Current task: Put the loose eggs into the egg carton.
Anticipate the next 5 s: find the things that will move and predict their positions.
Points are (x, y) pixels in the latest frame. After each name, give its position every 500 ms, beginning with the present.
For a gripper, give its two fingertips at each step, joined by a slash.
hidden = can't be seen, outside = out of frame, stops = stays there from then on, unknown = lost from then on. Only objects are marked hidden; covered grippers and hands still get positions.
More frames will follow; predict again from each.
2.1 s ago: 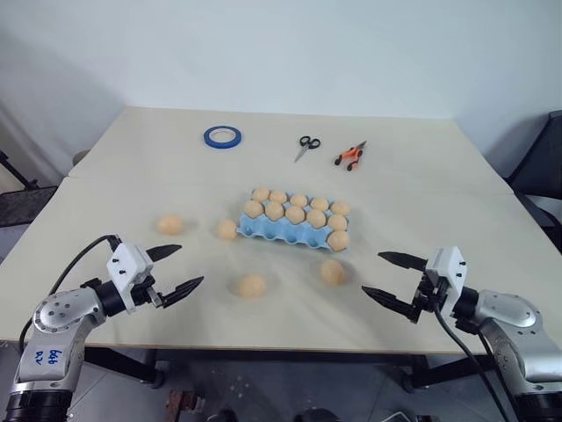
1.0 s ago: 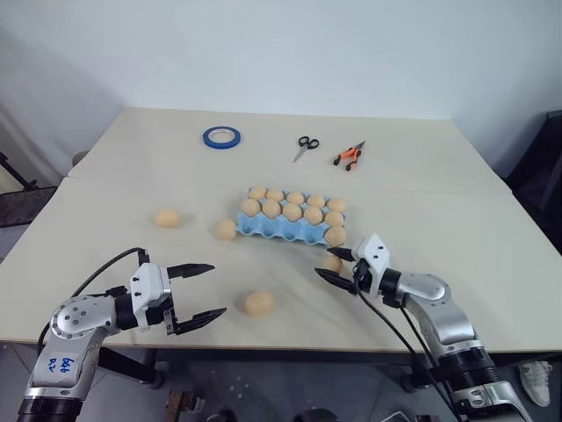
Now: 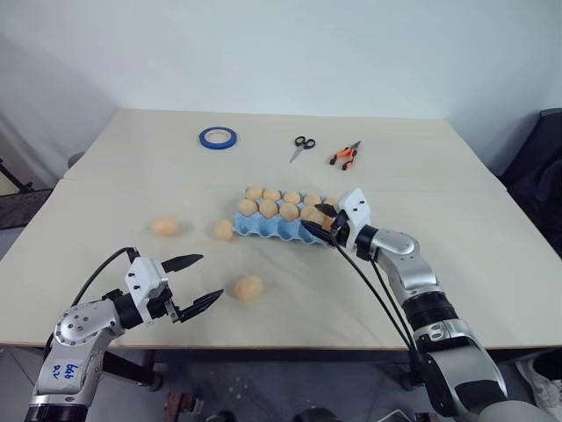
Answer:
brown egg: (316, 220) (314, 224) (315, 229) (319, 232) (324, 233) (332, 235) stops
brown egg: (249, 288) (251, 289) (256, 292) (261, 292) (266, 282) (281, 235) (303, 227) (306, 231) stops
brown egg: (223, 229) (225, 230) (228, 230) (234, 229) (236, 229) hidden hidden (244, 228) stops
brown egg: (165, 227) (168, 224) (173, 218) (178, 218) (184, 220) (196, 215) (193, 215) (191, 215) (193, 215) stops
left gripper: (204, 256)/(224, 289) (193, 262)/(213, 295) (180, 269)/(199, 302) (215, 273)/(232, 306) (268, 260)/(283, 288) (289, 222)/(296, 239) (309, 212)/(318, 230) (284, 212)/(299, 241) (189, 234)/(212, 261) (178, 232)/(206, 252) (212, 221)/(236, 237)
right gripper: (314, 206)/(300, 221) (332, 229)/(318, 254) (356, 261)/(344, 294) (359, 266)/(348, 305) (353, 263)/(342, 303) (355, 263)/(342, 302) (352, 251)/(334, 289) (350, 247)/(331, 285) (349, 249)/(331, 285) (356, 242)/(338, 275) (360, 235)/(340, 267)

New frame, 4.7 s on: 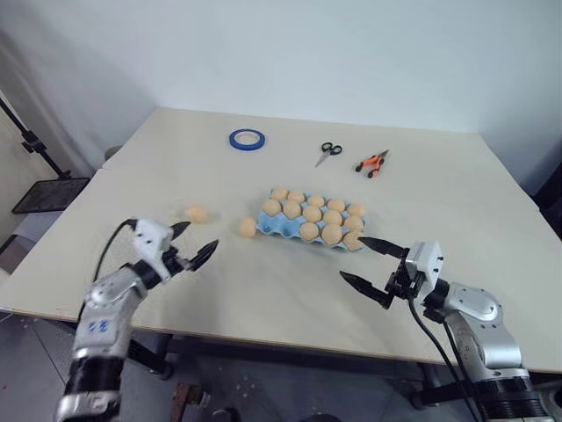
brown egg: (248, 227) (244, 227) (252, 221) (279, 210) (285, 223) (287, 225) (288, 224) (286, 224) stops
brown egg: (198, 214) (194, 214) (198, 213) (202, 213) (189, 215) (194, 215) (195, 215) (194, 214) (199, 213) (240, 209) (262, 215)
left gripper: (191, 222)/(219, 240) (227, 220)/(248, 234) (251, 213)/(267, 226) (278, 202)/(290, 216) (284, 198)/(301, 222) (198, 225)/(216, 252) (173, 213)/(200, 230) (171, 207)/(200, 211) (194, 210)/(217, 209) (236, 203)/(256, 212) (245, 200)/(264, 220)
right gripper: (357, 238)/(339, 271) (362, 233)/(341, 264) (364, 234)/(342, 265) (364, 237)/(342, 268) (366, 238)/(342, 270) (379, 249)/(357, 280) (358, 249)/(341, 282) (340, 244)/(324, 277) (337, 237)/(318, 271) (340, 238)/(320, 272) (346, 241)/(325, 274)

